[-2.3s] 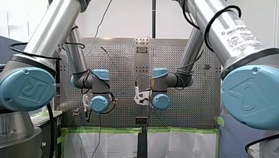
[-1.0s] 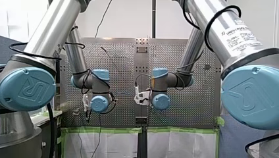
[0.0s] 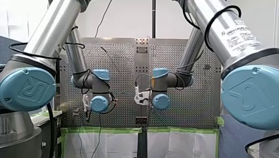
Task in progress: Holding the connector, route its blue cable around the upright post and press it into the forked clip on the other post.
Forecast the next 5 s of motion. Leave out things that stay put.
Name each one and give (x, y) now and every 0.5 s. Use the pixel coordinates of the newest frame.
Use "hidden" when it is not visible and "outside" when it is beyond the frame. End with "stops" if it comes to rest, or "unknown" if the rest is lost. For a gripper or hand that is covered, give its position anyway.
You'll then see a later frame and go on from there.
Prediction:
blue cable with connector: (103, 113) (103, 113) (103, 113) (103, 113) (103, 113) (102, 115) (100, 116) (100, 116) (100, 117) (102, 112) (103, 105)
robot's left gripper: (110, 96) (110, 96) (110, 96) (110, 96) (110, 96) (109, 97) (106, 102) (106, 102) (106, 102) (109, 93) (109, 81)
robot's right gripper: (150, 93) (150, 93) (150, 93) (150, 93) (150, 93) (150, 93) (150, 93) (151, 96) (155, 106) (154, 98) (149, 81)

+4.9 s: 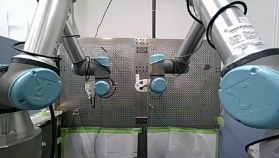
blue cable with connector: (103, 107) (102, 100) (98, 91) (95, 82) (92, 77) (90, 78) (88, 78) (88, 81) (89, 85) (90, 89) (92, 93)
robot's left gripper: (109, 83) (106, 73) (101, 62) (97, 47) (91, 34) (88, 39) (90, 38) (90, 38) (92, 47) (93, 52) (96, 59)
robot's right gripper: (150, 85) (144, 66) (140, 46) (138, 37) (137, 28) (135, 30) (133, 36) (134, 42) (135, 46) (135, 52) (134, 62)

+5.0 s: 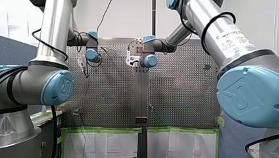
blue cable with connector: (92, 93) (95, 96) (97, 98) (96, 97) (98, 95) (102, 93) (104, 92) (107, 91) (108, 91) stops
robot's right gripper: (134, 62) (136, 71) (140, 86) (146, 96) (153, 108) (158, 113) (168, 123) (177, 129) (174, 128) (175, 132) (175, 135)

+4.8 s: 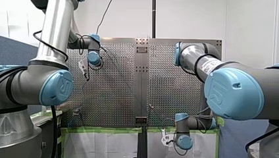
blue cable with connector: (109, 93) (109, 92) (109, 91) (109, 89) (109, 88) stops
robot's left gripper: (97, 63) (97, 63) (97, 63) (97, 63) (97, 63) (97, 64) (99, 68) (93, 68) (89, 66) (92, 60) (91, 59)
robot's right gripper: (175, 137) (175, 131) (177, 122) (178, 109) (177, 104) stops

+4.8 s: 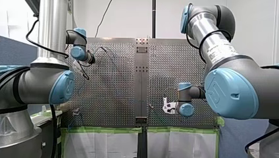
robot's left gripper: (92, 61) (92, 59) (92, 56) (90, 54) (85, 46) (89, 39) (95, 42) (93, 48) (88, 51) stops

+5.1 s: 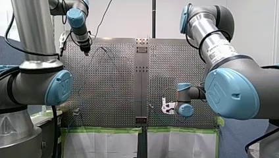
blue cable with connector: (109, 87) (109, 87) (108, 87) (108, 87) (108, 87) (108, 87) (108, 84) (108, 80) (108, 76) (107, 78) (106, 82)
robot's left gripper: (86, 51) (84, 50) (91, 57) (96, 54) (98, 54) (96, 53) (92, 44) (94, 33) (95, 29) (98, 36) (96, 41)

